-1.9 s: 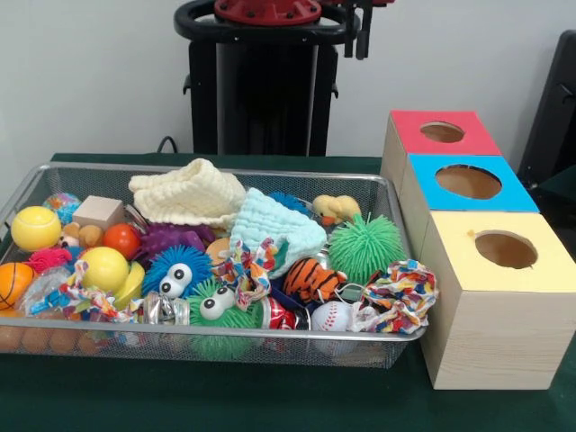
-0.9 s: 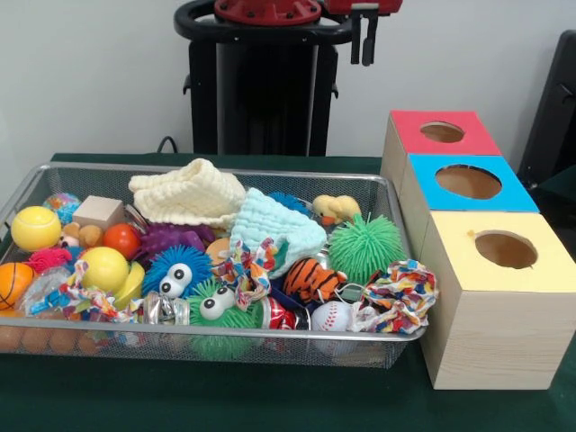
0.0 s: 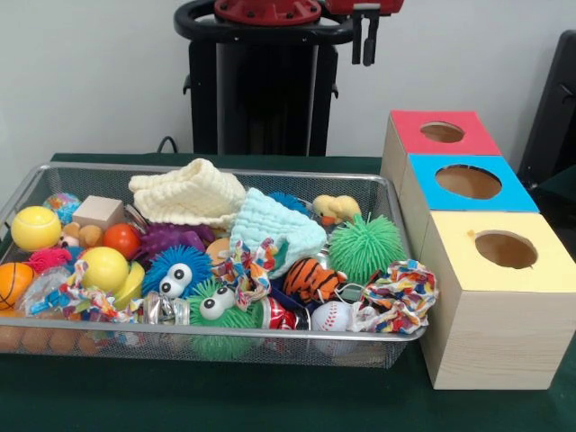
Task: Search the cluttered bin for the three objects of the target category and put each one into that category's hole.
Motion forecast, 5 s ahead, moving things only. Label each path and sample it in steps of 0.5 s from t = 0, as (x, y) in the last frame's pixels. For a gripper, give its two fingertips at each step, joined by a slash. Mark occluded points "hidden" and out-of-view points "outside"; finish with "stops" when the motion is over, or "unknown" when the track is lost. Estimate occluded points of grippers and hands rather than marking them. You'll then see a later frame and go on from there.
gripper: (360, 63)/(360, 63) (361, 63)/(361, 63) (369, 61)/(369, 61) (371, 54)/(371, 54) (369, 52)/(369, 52) (368, 51)/(368, 51) (367, 51)/(367, 51) (375, 50)/(375, 50) (380, 50)/(380, 50) stops

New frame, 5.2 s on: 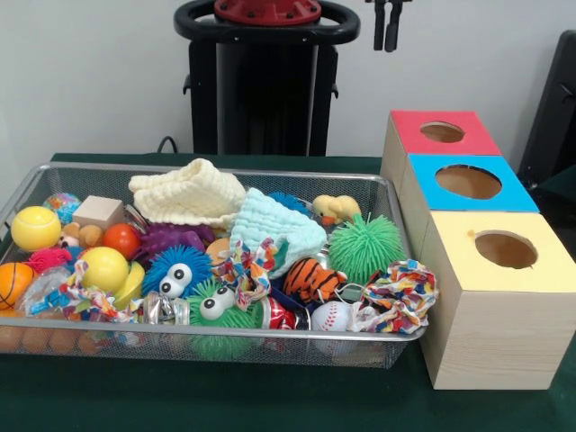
gripper: (382, 49)/(382, 49) (386, 48)/(386, 48) (386, 49)/(386, 49) (378, 74)/(378, 74) (354, 95)/(354, 95) (345, 94)/(345, 94) (345, 93)/(345, 93) (342, 92)/(342, 92) (337, 86)/(337, 86) stops

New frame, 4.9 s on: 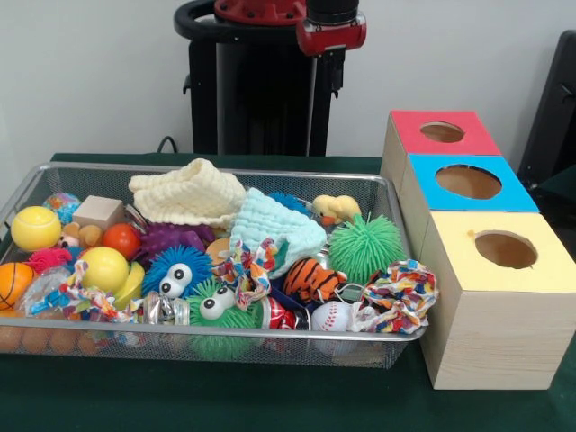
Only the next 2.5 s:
gripper: (332, 87)/(332, 87) (333, 87)/(333, 87) (336, 86)/(336, 86) (339, 91)/(339, 91) (341, 102)/(341, 102) (341, 101)/(341, 101)

